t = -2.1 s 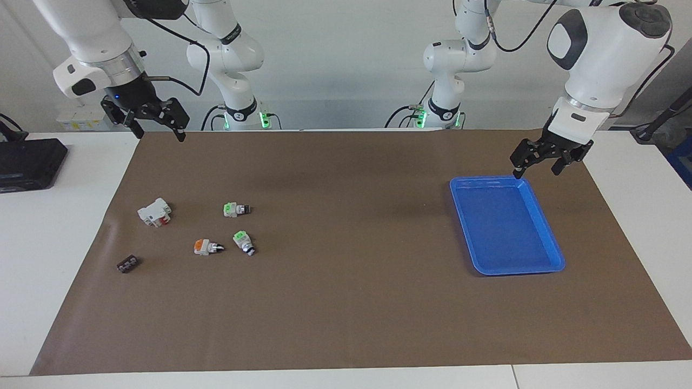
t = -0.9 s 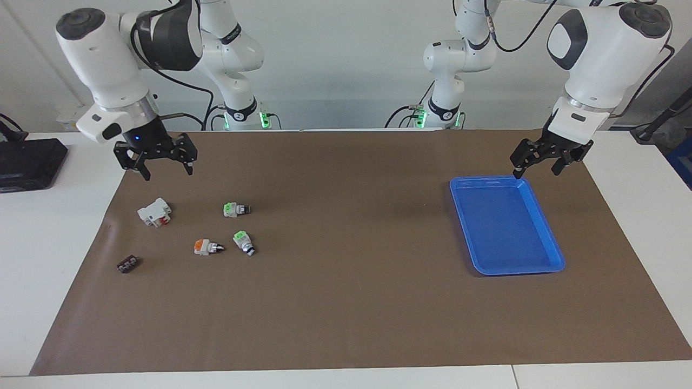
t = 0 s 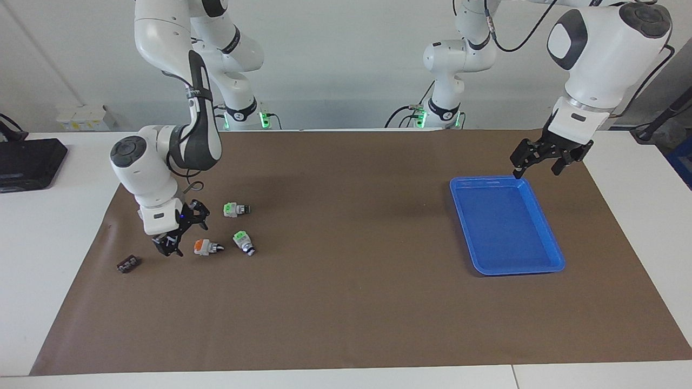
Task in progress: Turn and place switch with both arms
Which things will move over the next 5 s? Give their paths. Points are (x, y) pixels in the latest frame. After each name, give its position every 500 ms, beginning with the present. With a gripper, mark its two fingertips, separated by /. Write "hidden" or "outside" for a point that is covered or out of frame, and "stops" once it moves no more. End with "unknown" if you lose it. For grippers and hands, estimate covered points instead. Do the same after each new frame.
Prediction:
white switch with orange end: (208, 247) (208, 247) (208, 247) (209, 247) (243, 235) (310, 209) (377, 179) (384, 157) (385, 158) (390, 153) (390, 153)
robot's left gripper: (518, 176)/(554, 172) (518, 176)/(554, 172) (518, 176)/(554, 172) (518, 176)/(554, 172) (518, 176)/(554, 172) (517, 176)/(553, 172) (484, 173)/(516, 174) (458, 164)/(480, 169) (448, 159)/(459, 161) (411, 161)/(419, 160) (413, 154)/(418, 151)
robot's right gripper: (182, 255)/(204, 231) (197, 260)/(214, 234) (199, 264)/(215, 240) (205, 258)/(211, 246) (231, 246)/(235, 233) (310, 223)/(312, 210) (380, 190)/(382, 177) (381, 170)/(384, 158) (382, 170)/(384, 159) (388, 166)/(389, 155) (388, 166)/(389, 155)

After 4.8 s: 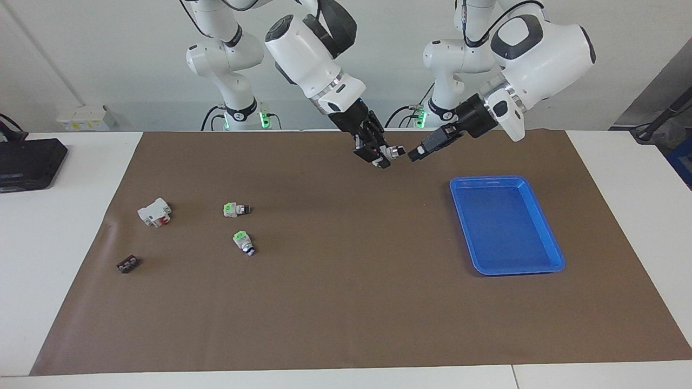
robot's left gripper: (411, 158)/(418, 156) (413, 153)/(417, 148) (411, 154)/(412, 147) (408, 153)/(408, 145) (401, 156)/(401, 148) (401, 156)/(401, 151) (402, 155)/(402, 153) stops

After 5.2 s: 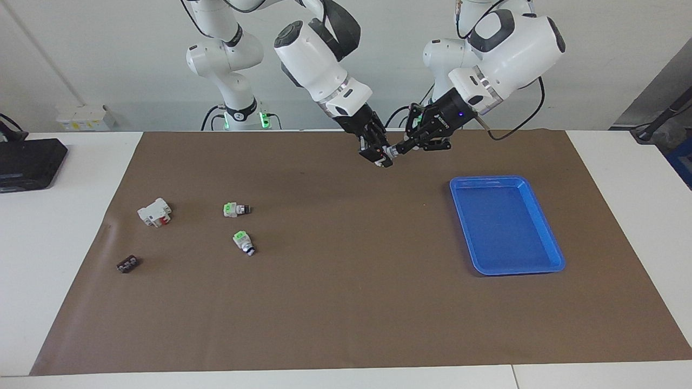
white switch with orange end: (389, 153) (390, 153) (390, 153) (394, 157) (402, 163) (446, 175) (488, 186) (513, 191) (514, 190) (508, 188) (497, 190)
robot's left gripper: (400, 149)/(402, 151) (401, 147)/(404, 150) (402, 147)/(404, 149) (404, 150)/(406, 153) (410, 153)/(412, 155) (455, 166)/(458, 168) (495, 179)/(498, 180) (522, 184)/(524, 185) (524, 185)/(526, 186) (524, 186)/(533, 187) (527, 191)/(542, 193)
robot's right gripper: (390, 165)/(391, 155) (392, 164)/(393, 153) (392, 164)/(393, 153) (387, 168)/(390, 153) (369, 178)/(377, 154) (298, 209)/(320, 183) (238, 225)/(273, 203) (202, 209)/(244, 199) (142, 164)/(185, 162) (131, 144)/(171, 146) (138, 142)/(177, 146)

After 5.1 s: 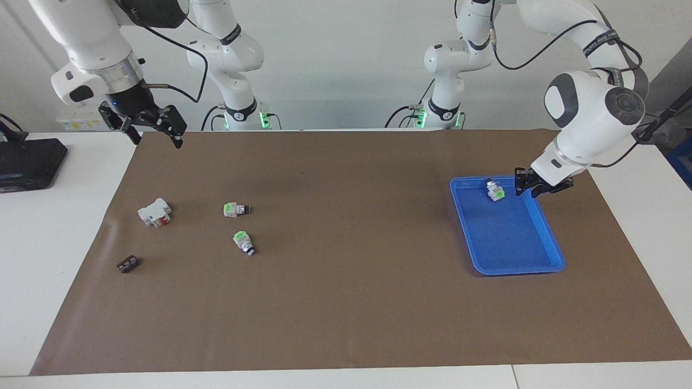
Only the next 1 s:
robot's left gripper: (519, 193)/(534, 195) (496, 187)/(511, 189) (512, 160)/(530, 162)

